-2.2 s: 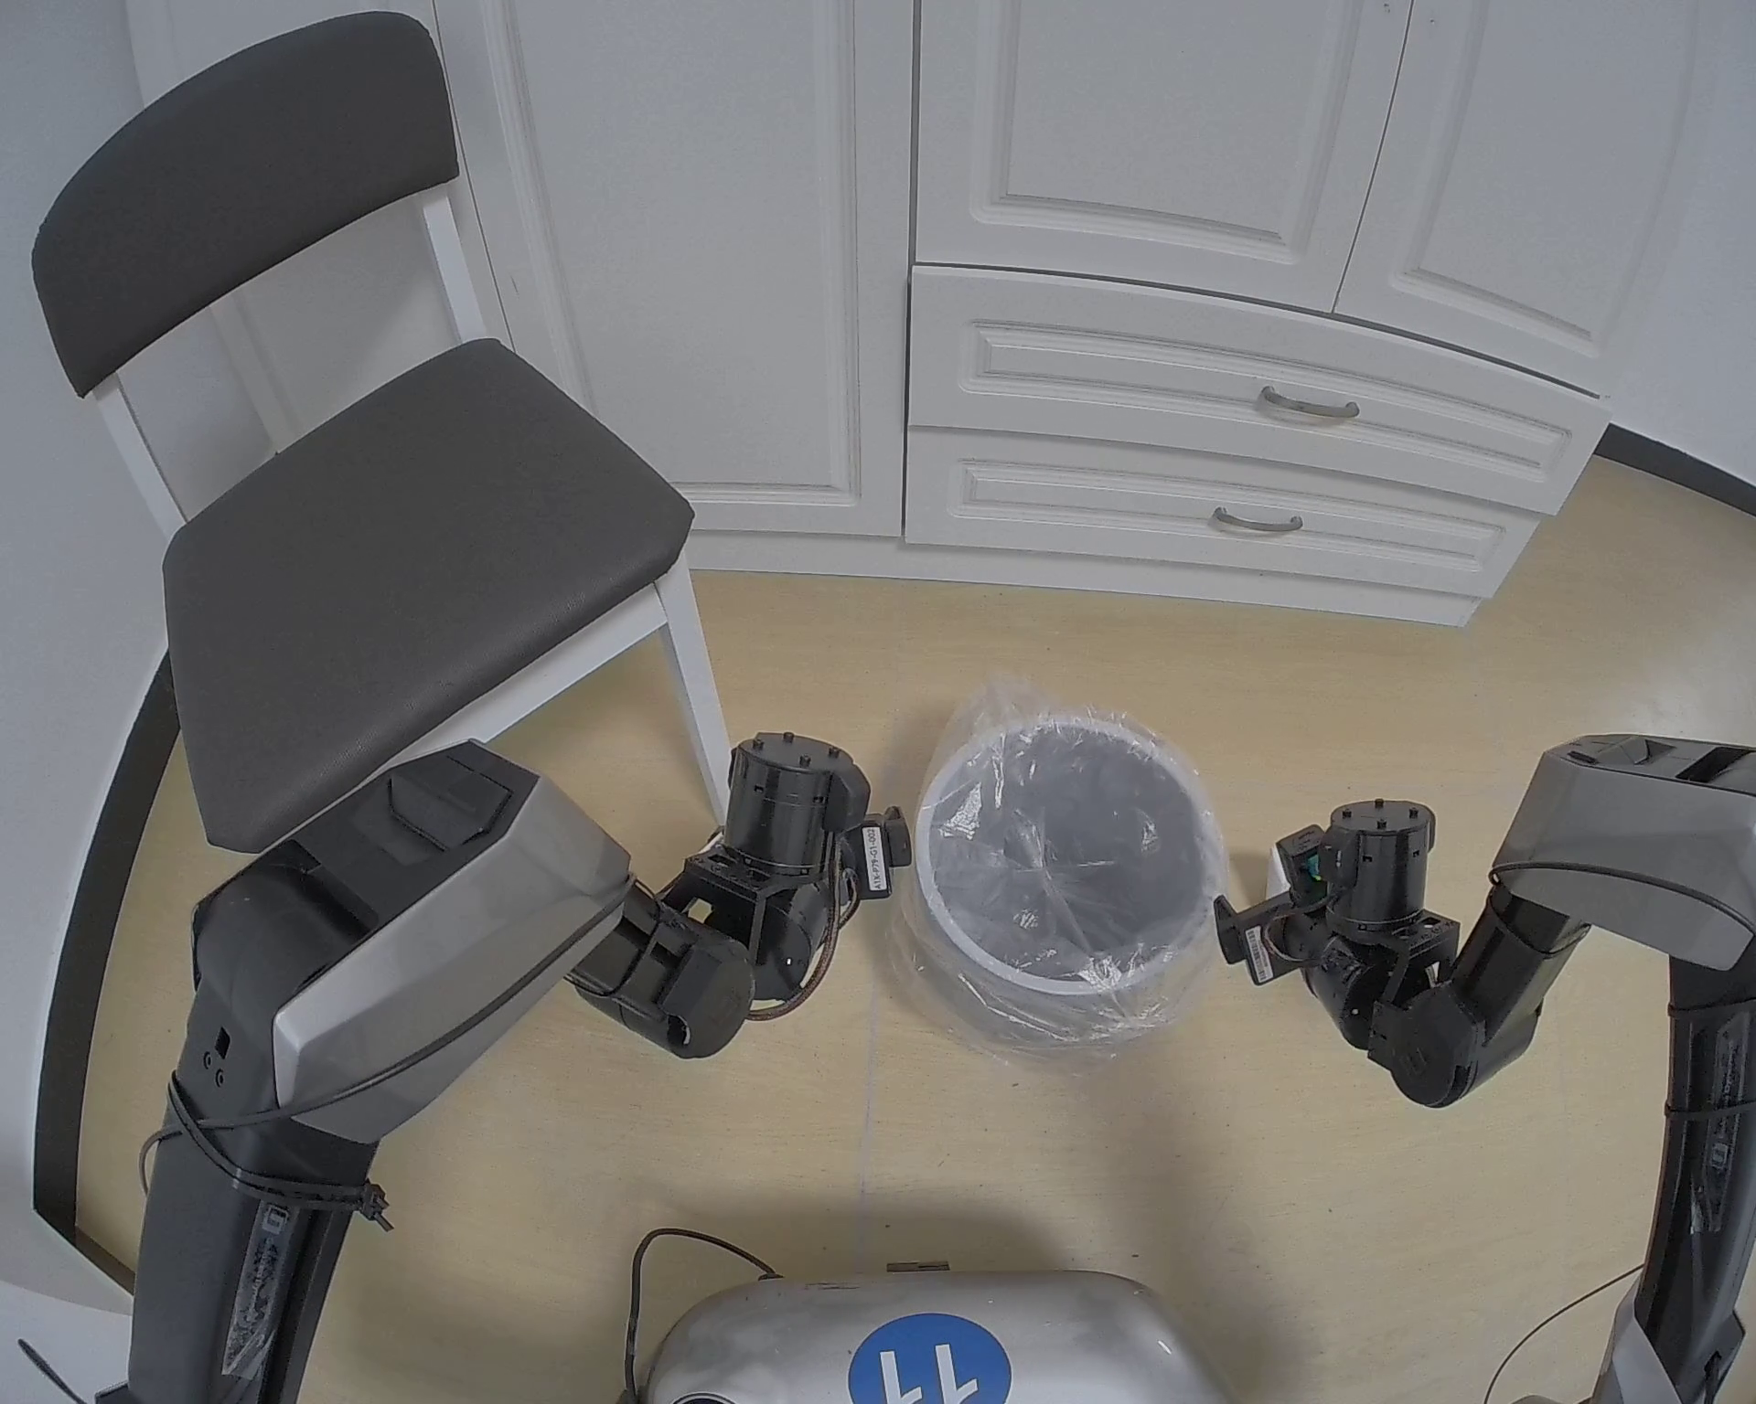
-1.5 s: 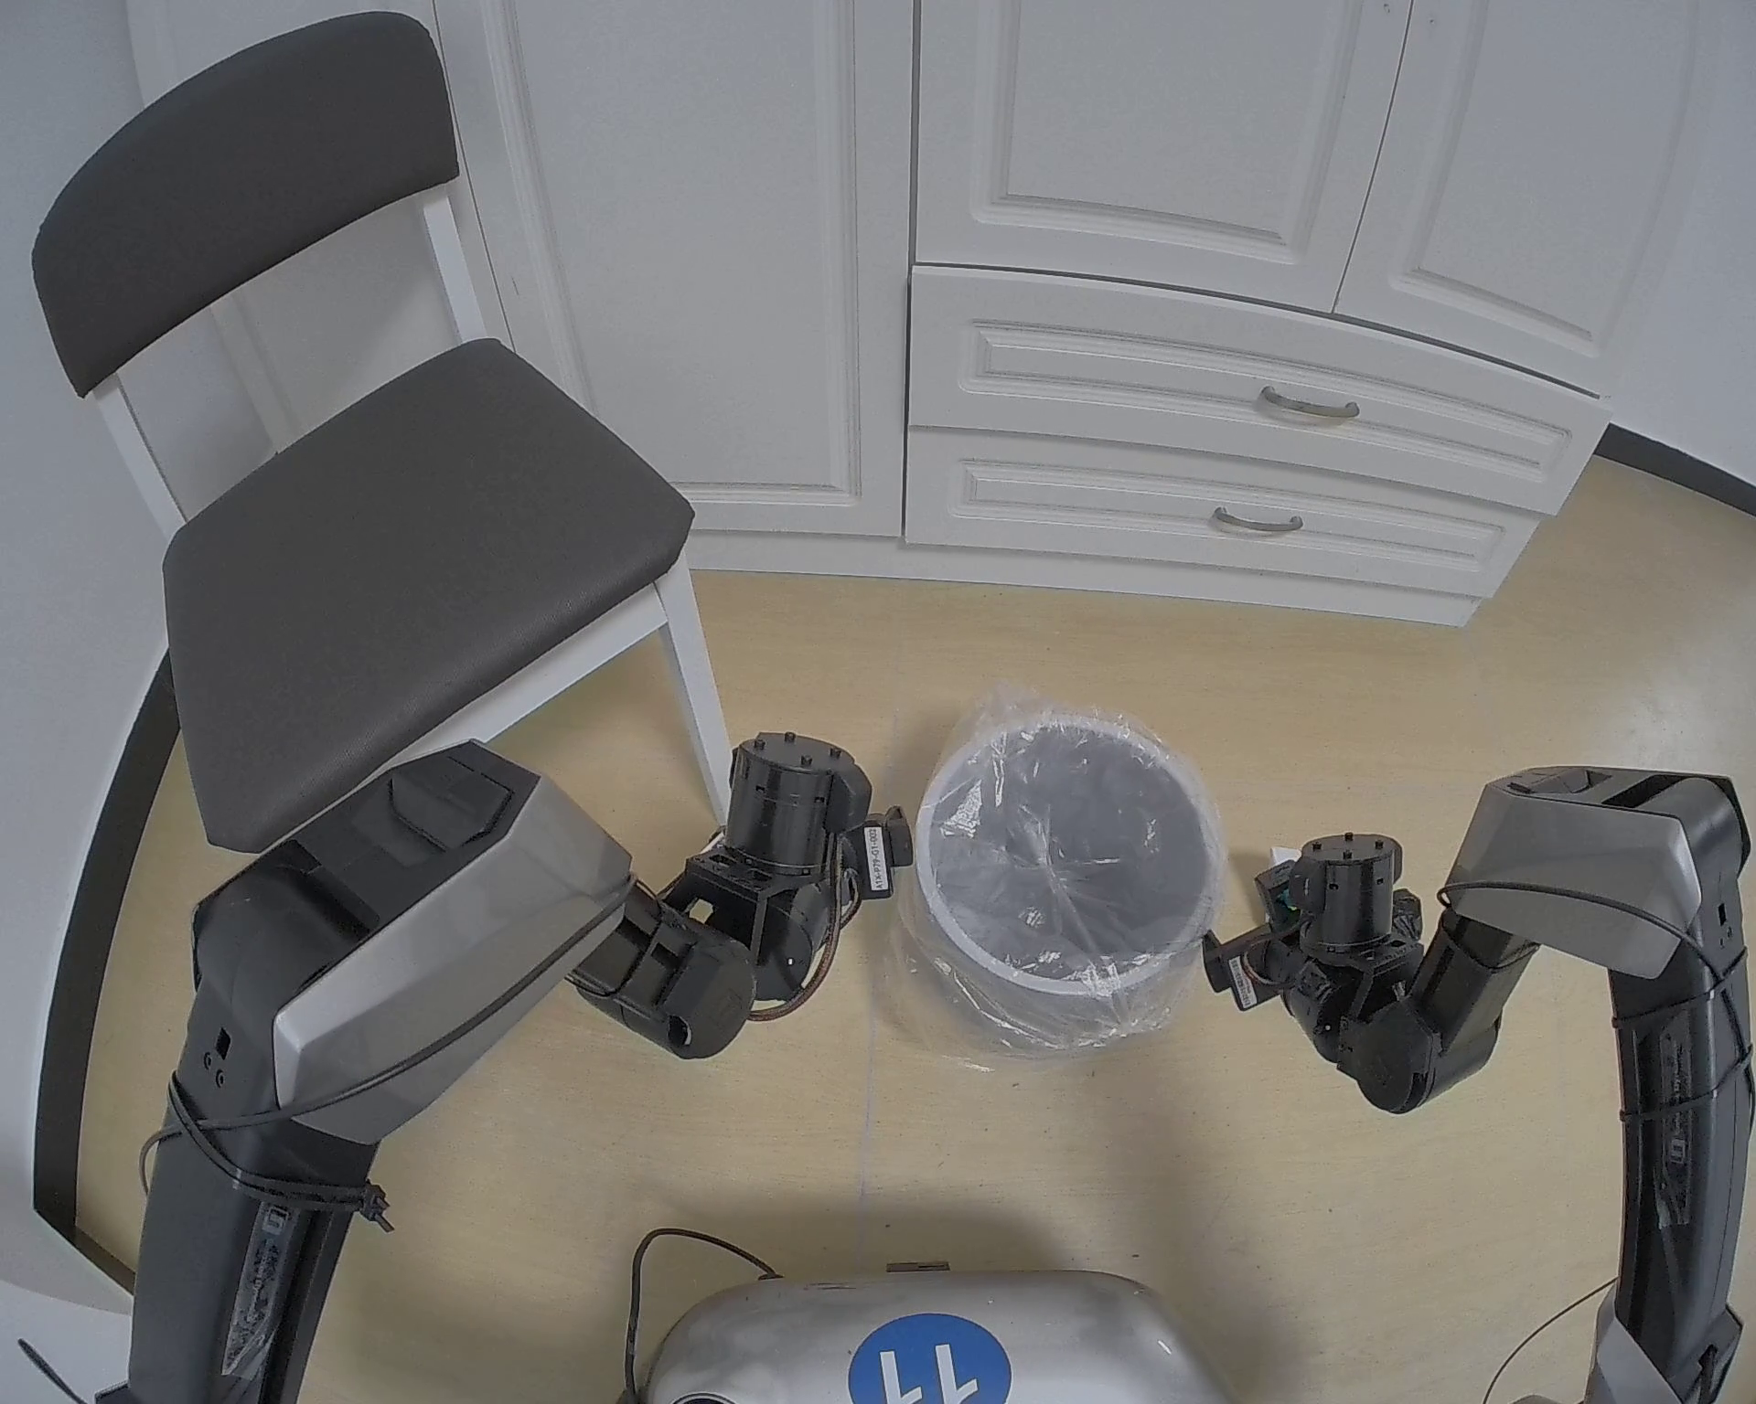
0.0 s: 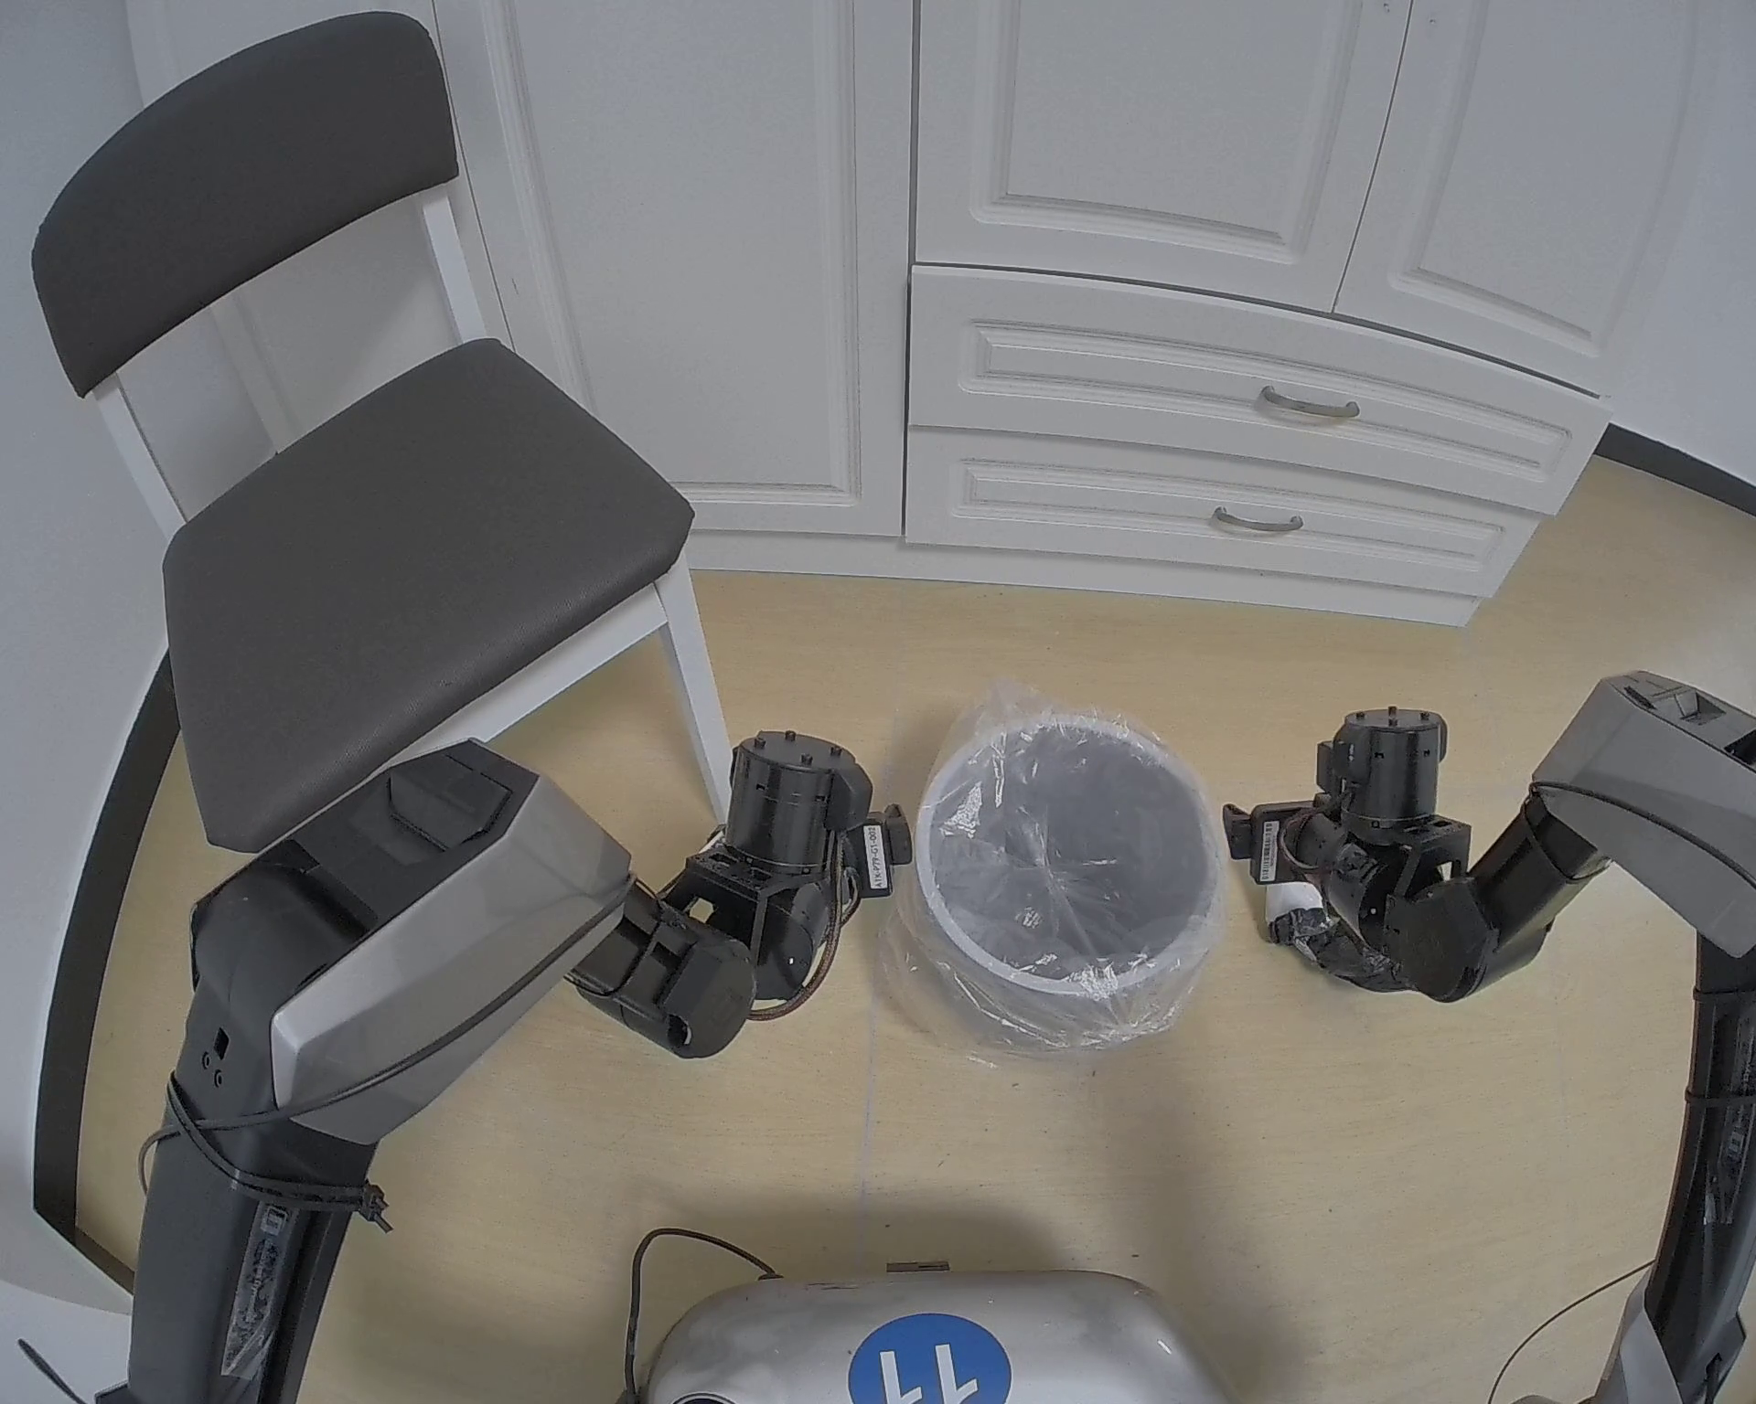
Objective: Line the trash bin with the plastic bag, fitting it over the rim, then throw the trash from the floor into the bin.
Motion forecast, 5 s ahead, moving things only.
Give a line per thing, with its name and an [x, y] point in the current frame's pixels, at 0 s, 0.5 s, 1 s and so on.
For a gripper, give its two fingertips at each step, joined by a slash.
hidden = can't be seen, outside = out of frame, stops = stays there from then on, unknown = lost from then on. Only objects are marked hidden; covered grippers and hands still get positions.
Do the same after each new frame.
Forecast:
robot's left gripper: [760, 822]/[890, 811] [757, 820]/[888, 809] [757, 820]/[887, 808] [756, 818]/[886, 806] [757, 810]/[888, 798] [782, 834]/[915, 826] [843, 776]/[971, 809] [850, 794]/[963, 838] [830, 760]/[943, 800] [830, 718]/[952, 744] [813, 774]/[935, 808]
robot's right gripper: [1234, 809]/[1347, 799] [1220, 795]/[1323, 808] [1220, 828]/[1322, 838] [1215, 872]/[1312, 882] [1203, 861]/[1291, 889] [1196, 813]/[1273, 861] [1198, 802]/[1270, 852] [1192, 806]/[1264, 857] stops

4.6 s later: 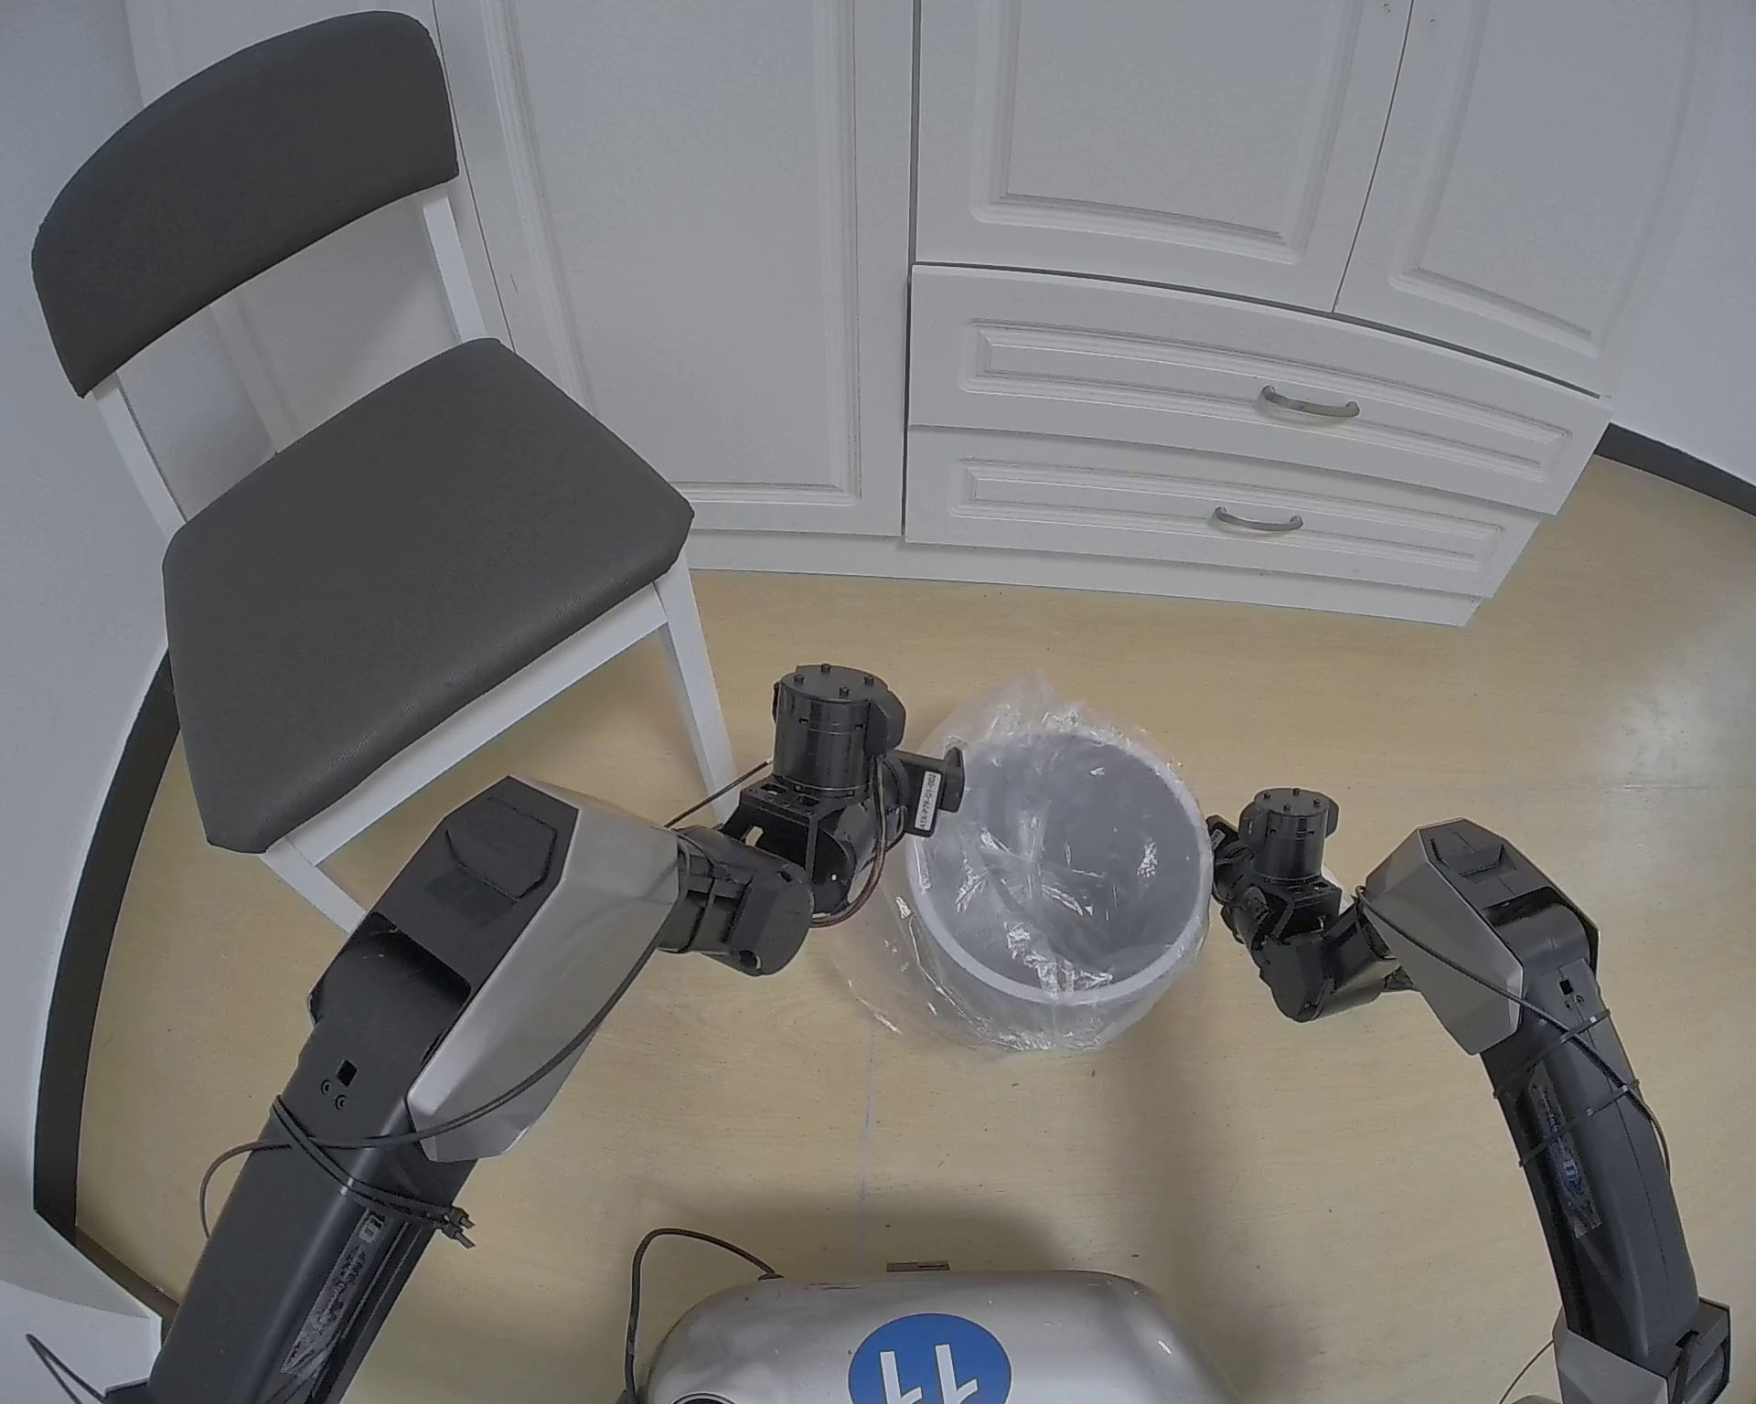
clear plastic bag: [1032, 869] [1035, 880] [1039, 890] [1040, 894] stops
robot's left gripper: [828, 726]/[950, 753] [814, 782]/[936, 816] [779, 778]/[900, 811] [812, 752]/[932, 776] [818, 762]/[935, 784] [800, 760]/[914, 779] [792, 758]/[906, 773] [826, 763]/[942, 776] [794, 771]/[907, 781] [797, 779]/[909, 789] [793, 801]/[902, 811]

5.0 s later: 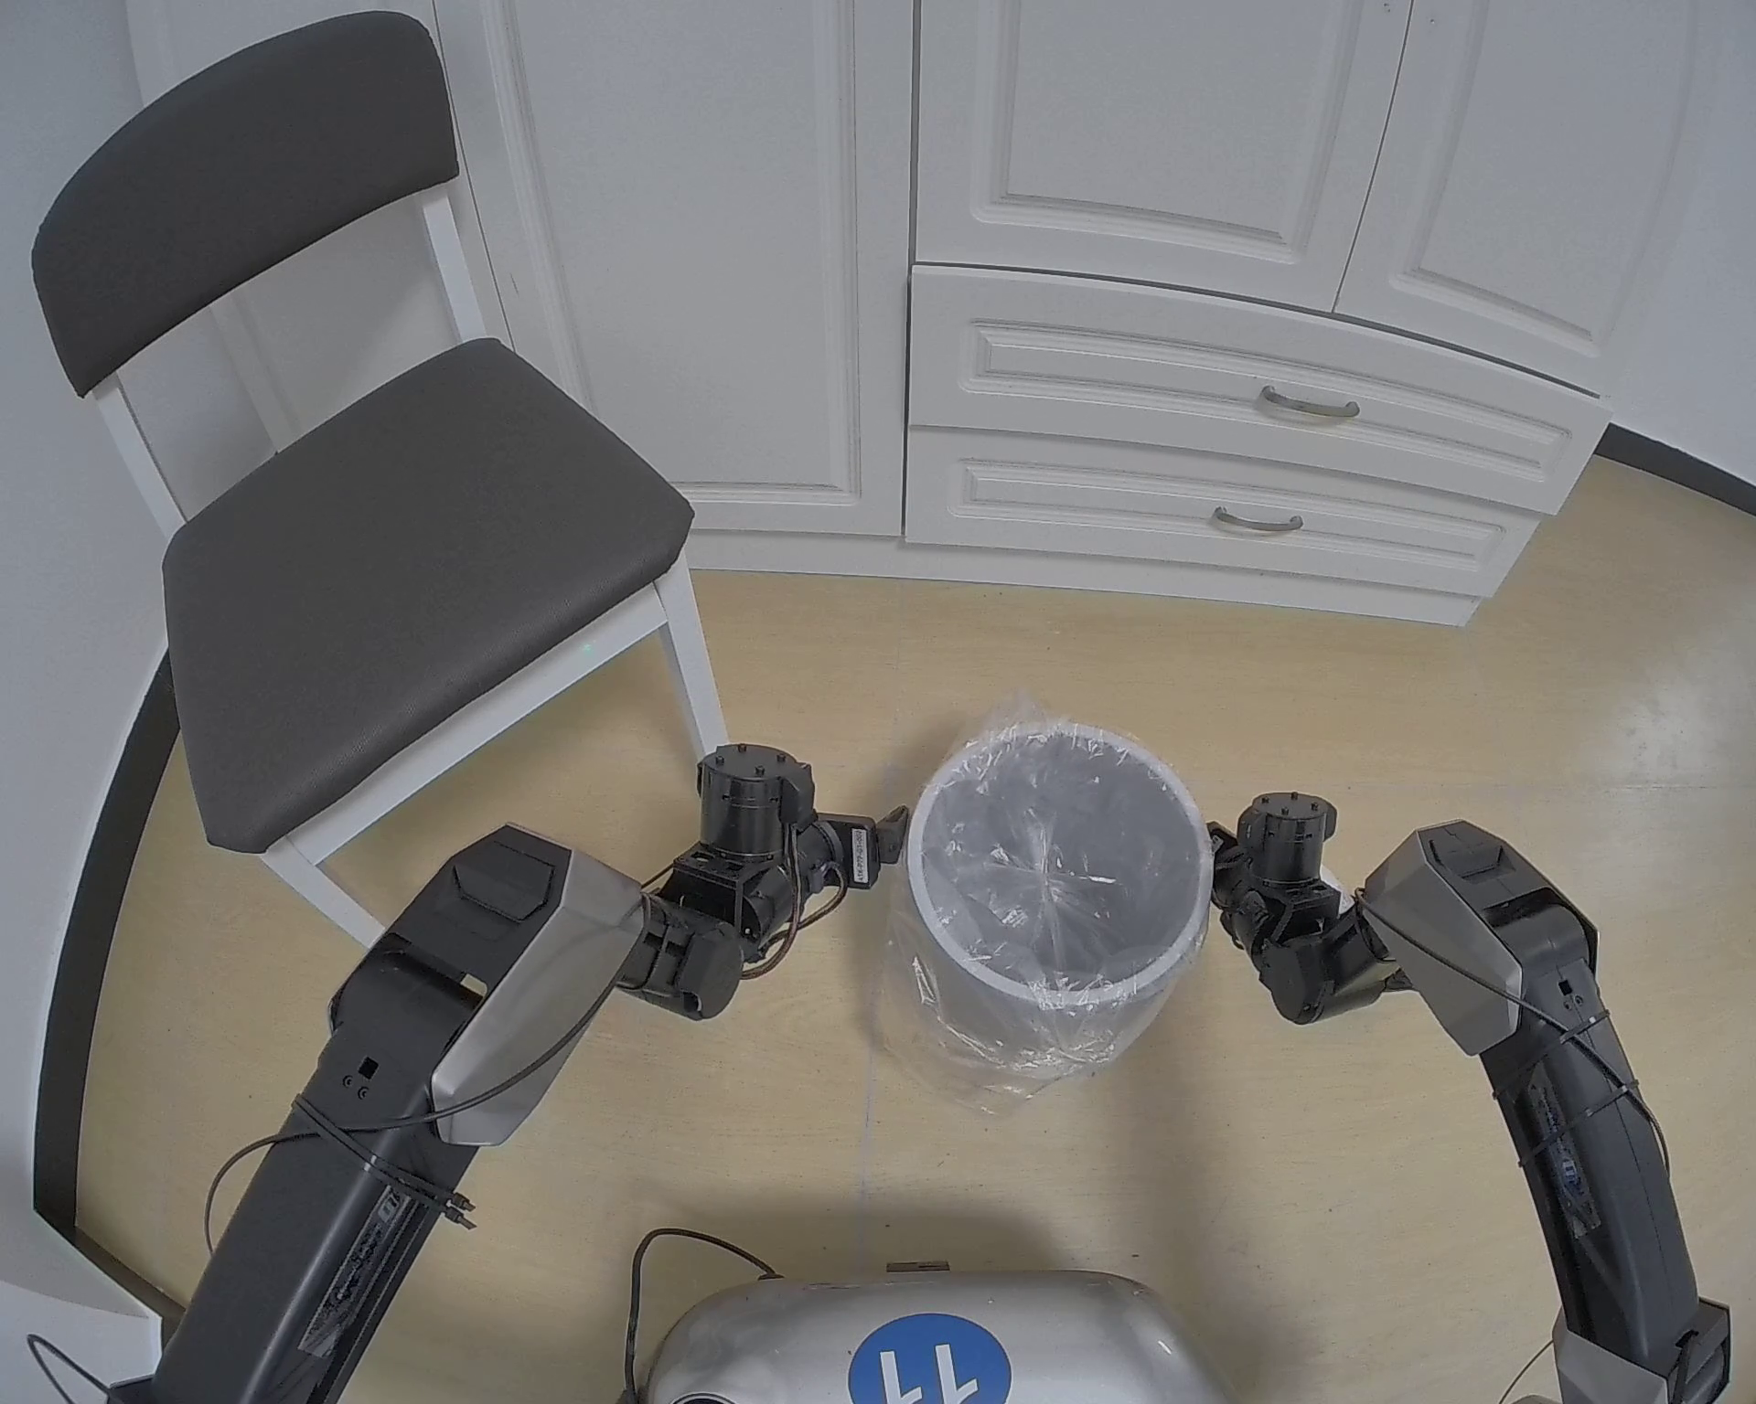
robot's left gripper: [793, 801]/[902, 811] [754, 785]/[862, 791] [721, 822]/[834, 838] [702, 868]/[832, 902] [674, 808]/[837, 860] [575, 761]/[752, 814] [489, 820]/[663, 827] [503, 865]/[673, 822] [480, 856]/[646, 812] [401, 767]/[557, 725] [367, 753]/[517, 725]
robot's right gripper: [1183, 818]/[1256, 867] [1184, 807]/[1261, 851] [1205, 815]/[1289, 845] [1272, 812]/[1360, 823] [1356, 870]/[1451, 862] [1429, 929]/[1526, 915] [1539, 811]/[1633, 811] [1481, 764]/[1580, 781] [1373, 913]/[1470, 907] [1354, 934]/[1445, 912] [1344, 951]/[1416, 892]

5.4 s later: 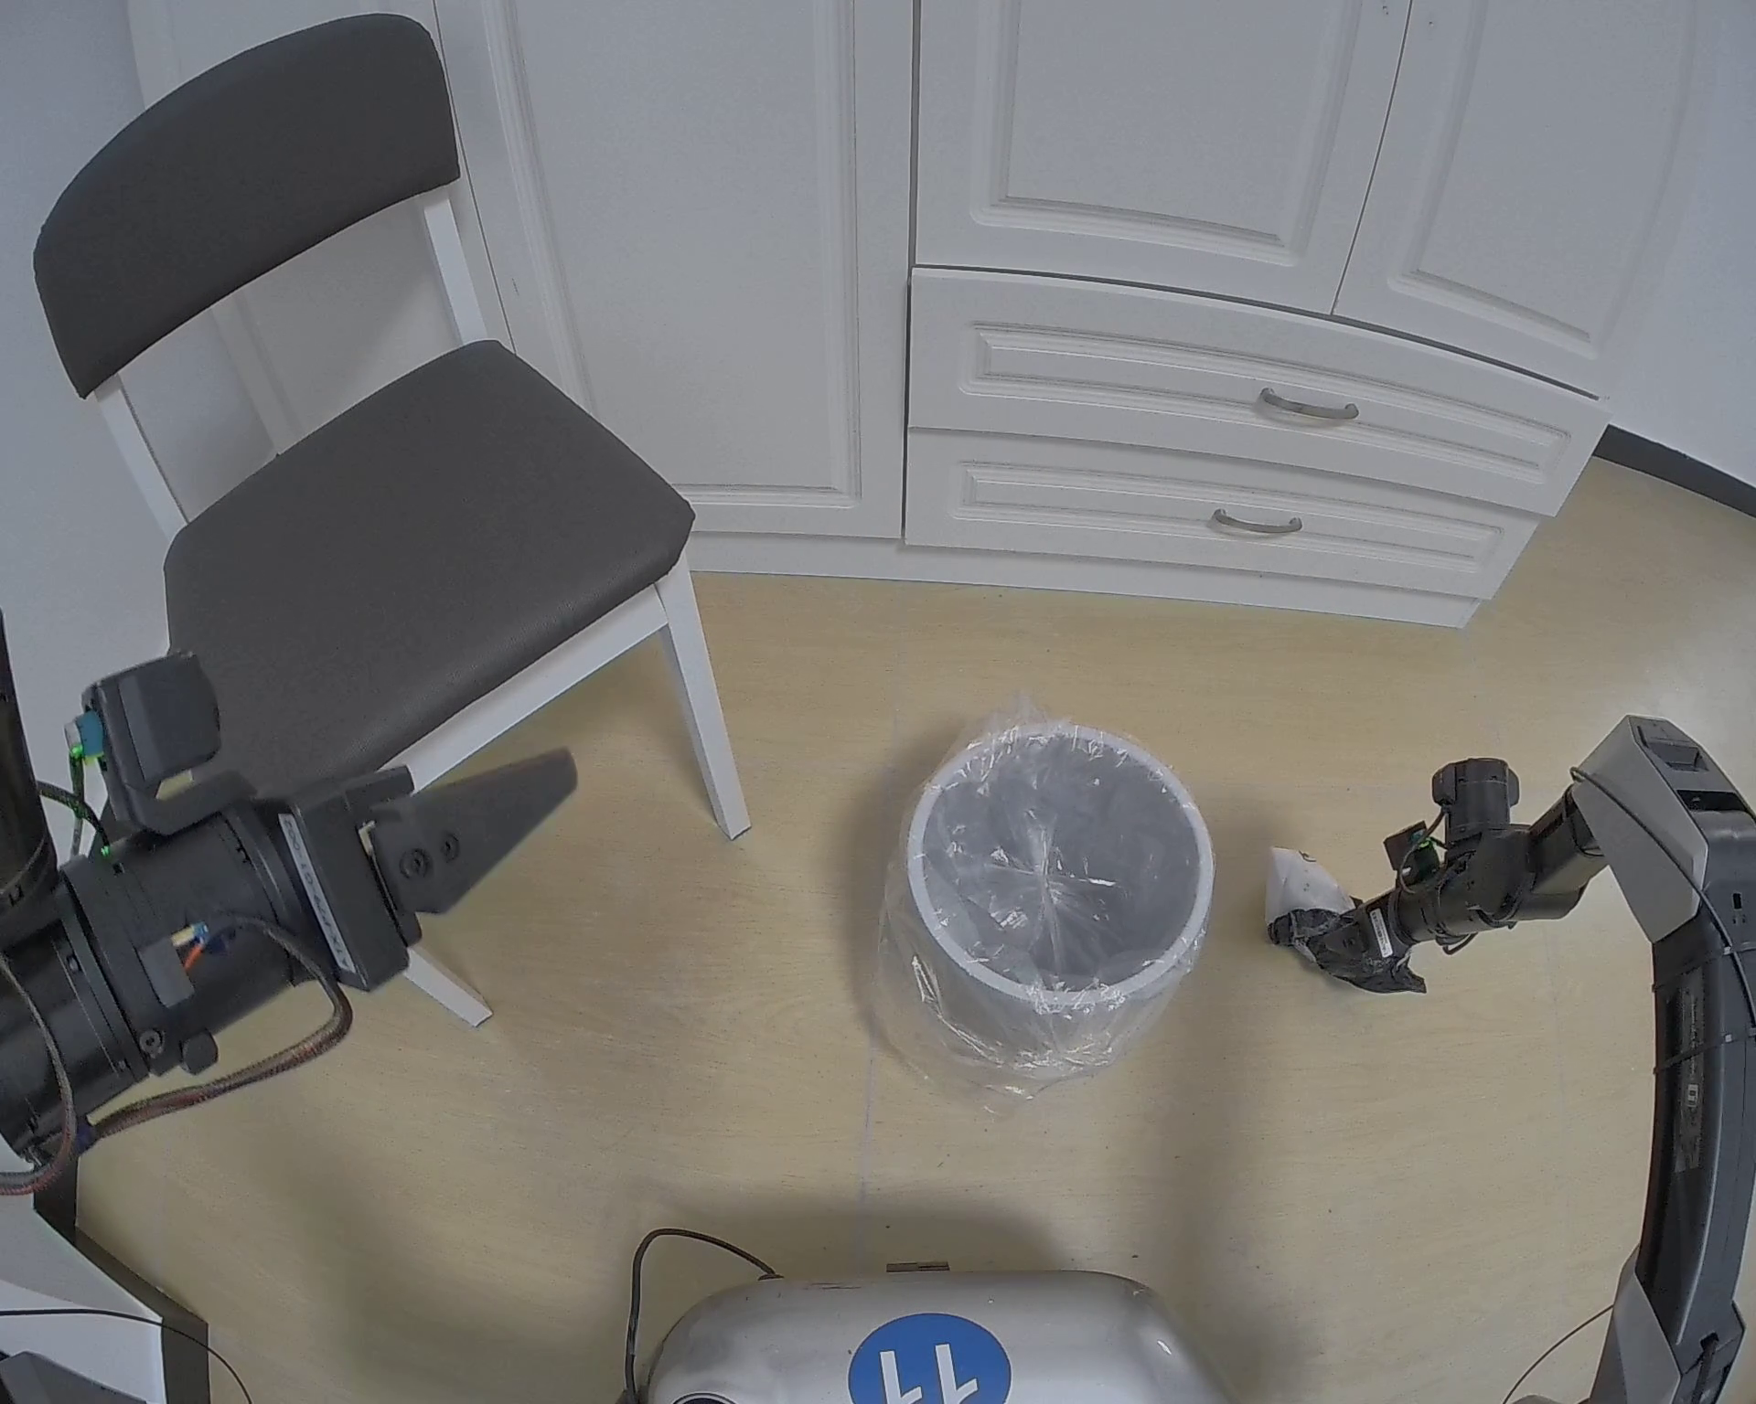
crumpled black and white trash: [1344, 924] [1344, 924] [1328, 935] [1320, 930] [1353, 852] [1369, 751] [1270, 714] [1171, 753] [1115, 809] [1059, 866] [1043, 891]
robot's left gripper: [408, 780]/[564, 764] [571, 919]/[756, 938] [579, 953]/[763, 985] [571, 941]/[755, 972] [512, 895]/[695, 925] [331, 767]/[503, 788] [139, 608]/[312, 637] [128, 640]/[303, 690] [150, 630]/[326, 686] [139, 644]/[312, 708] [136, 646]/[304, 703]
robot's right gripper: [1334, 940]/[1410, 900] [1338, 901]/[1416, 876] [1306, 953]/[1381, 943] [1325, 967]/[1348, 964] [1360, 915]/[1367, 914] [1420, 795]/[1428, 793] [1265, 813]/[1276, 809] [1107, 825]/[1119, 827] [1040, 855]/[1051, 859] [1035, 927]/[1047, 932] [1026, 943]/[1036, 949]

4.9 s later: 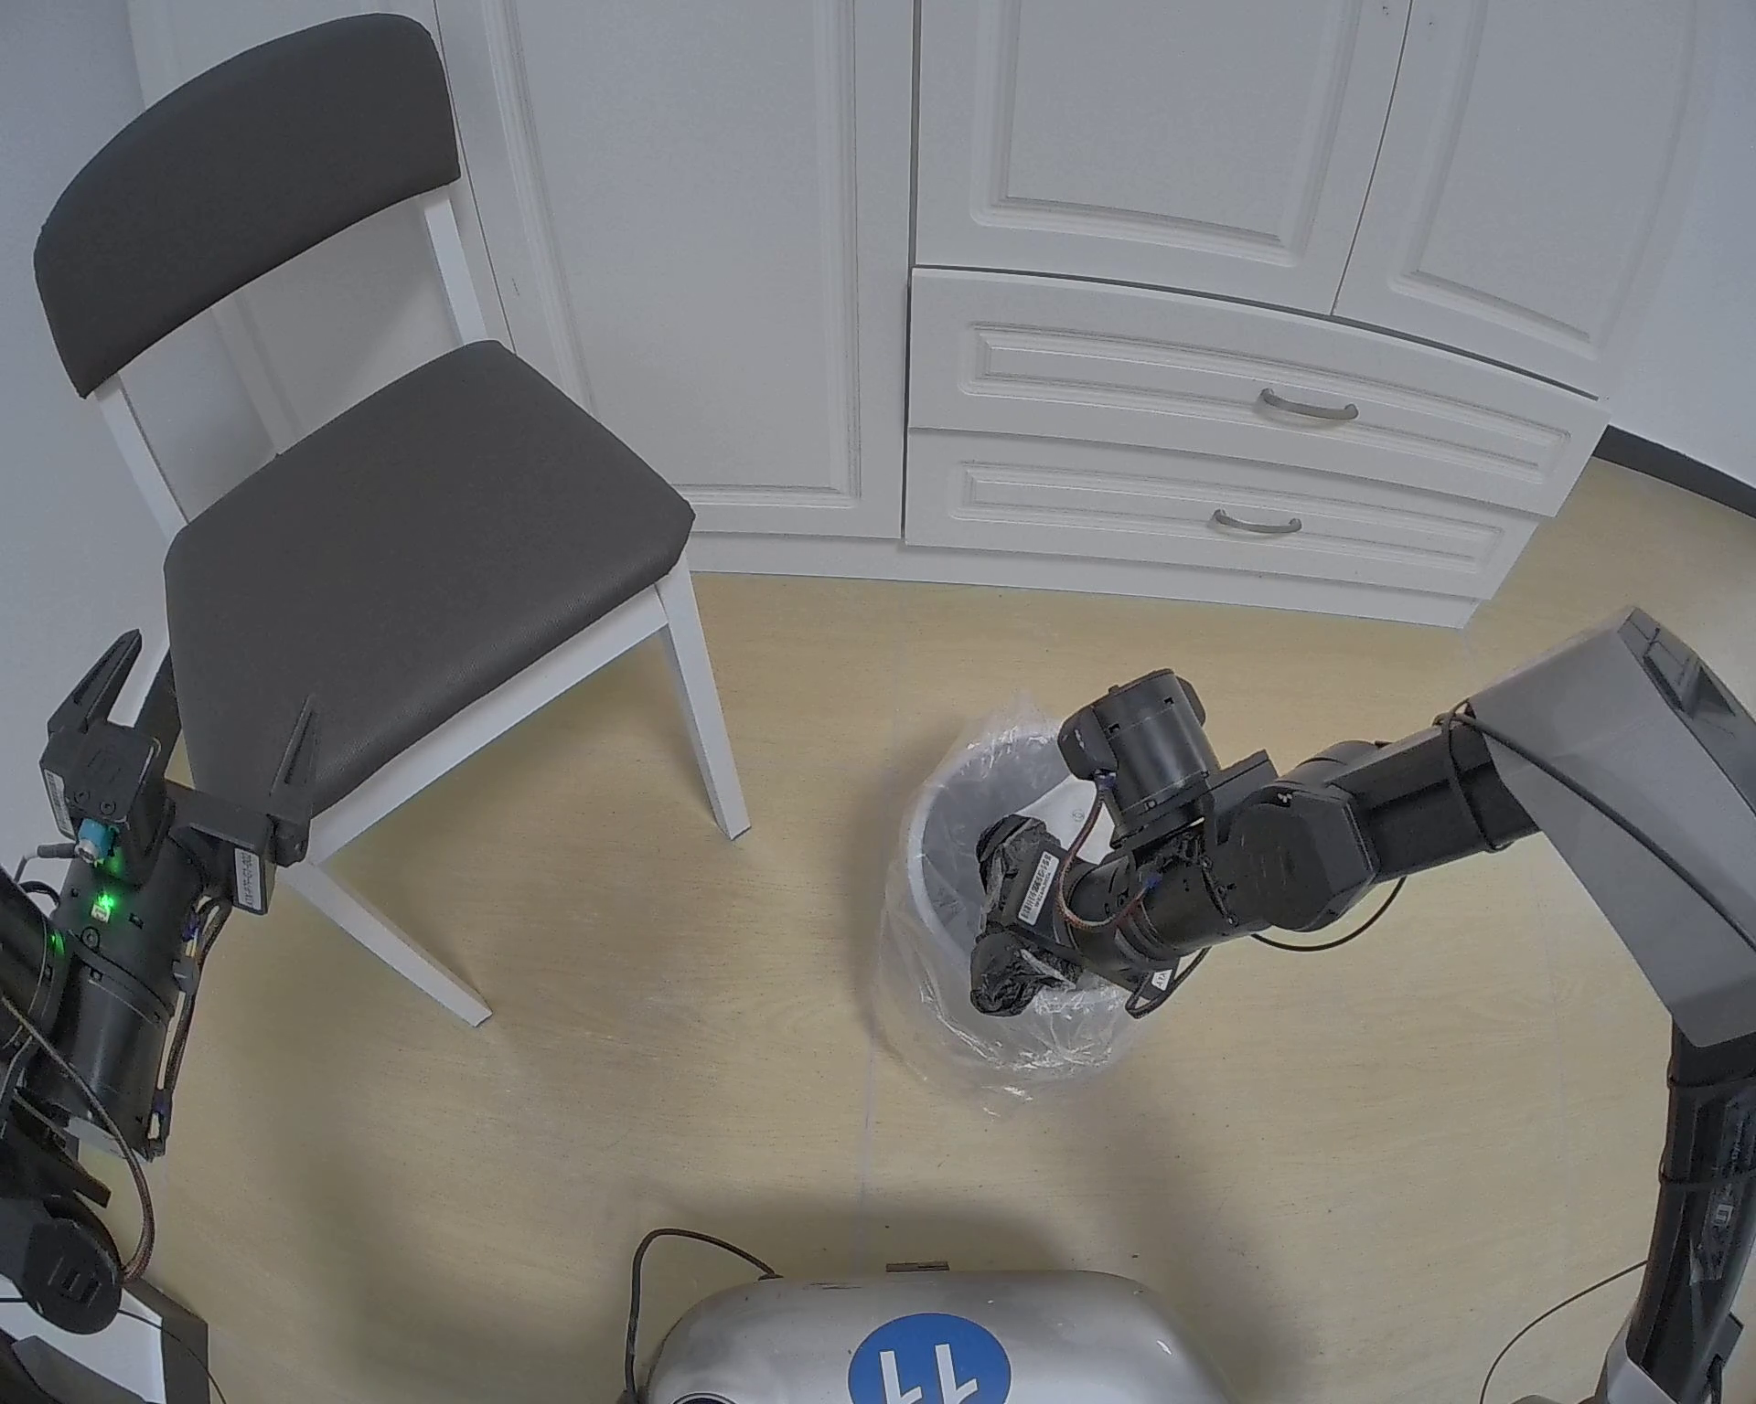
robot's left gripper: [136, 645]/[306, 705] [131, 645]/[294, 696] [142, 652]/[304, 705] [144, 652]/[306, 704] [147, 650]/[309, 703] [145, 646]/[308, 699] [147, 650]/[309, 703] [145, 648]/[308, 701] [156, 656]/[319, 712] [218, 696]/[381, 754] [293, 739]/[458, 758]
robot's right gripper: [1024, 943]/[1035, 949] [1019, 910]/[1027, 917] [1023, 902]/[1030, 911] [1022, 916]/[1029, 924] [1025, 875]/[1031, 884] [1021, 877]/[1027, 886] [995, 858]/[1045, 925] [990, 808]/[1060, 906] [1003, 787]/[1102, 869] [1079, 812]/[1205, 803] [1304, 724]/[1429, 705]

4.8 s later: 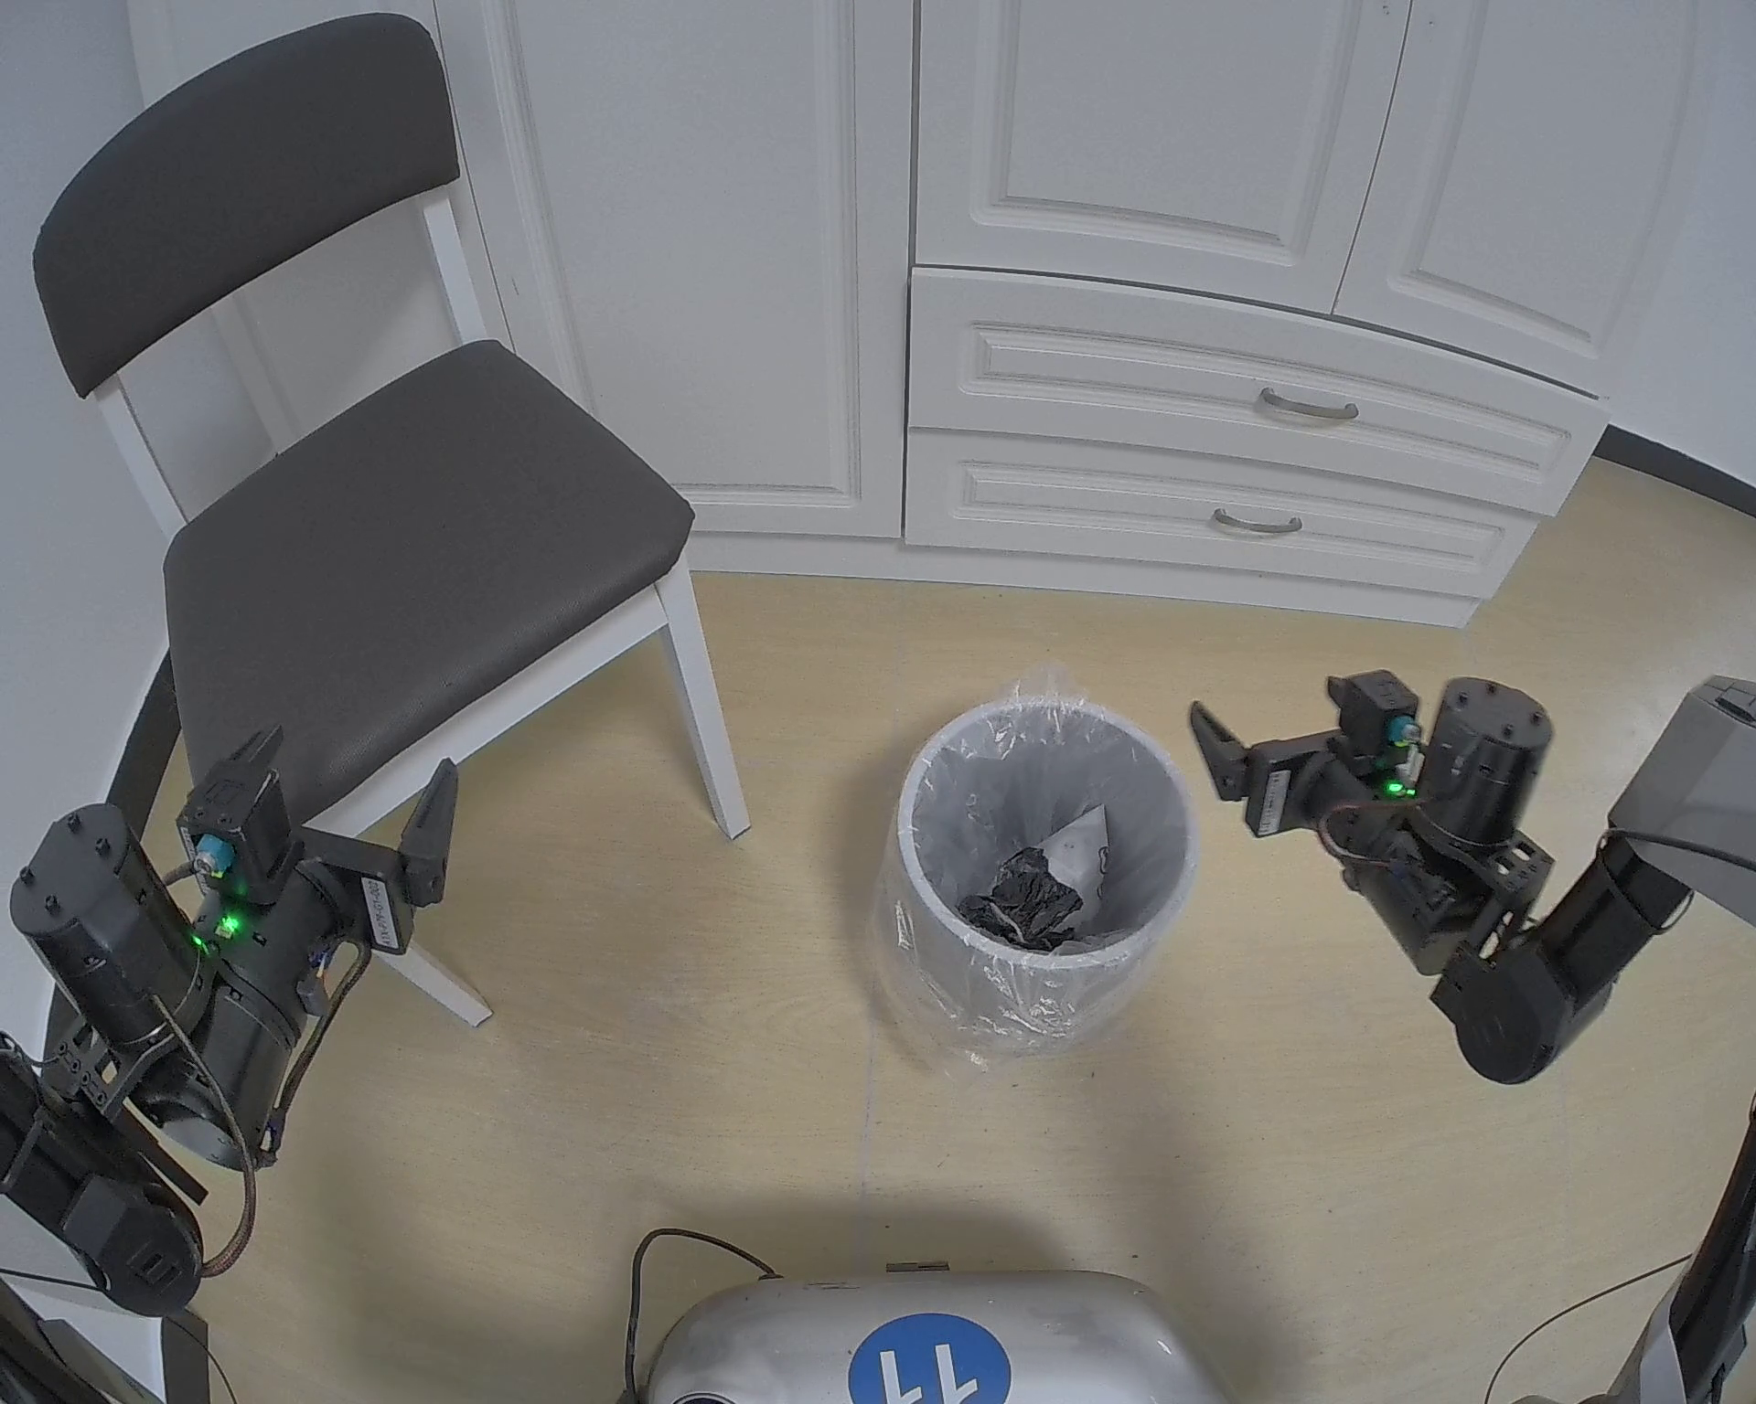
robot's left gripper: [278, 734]/[443, 769] [224, 680]/[388, 679] [54, 622]/[201, 599] outside/[4, 686] outside outside outside outside/[66, 1132] [32, 1151]/[149, 1197] [48, 1163]/[167, 1211] [81, 1177]/[209, 1246]
robot's right gripper: [1203, 710]/[1332, 686] [1446, 669]/[1564, 675] [1623, 674]/[1725, 685] outside outside outside outside outside outside [1662, 1166]/outside [1637, 1193]/[1732, 1127]

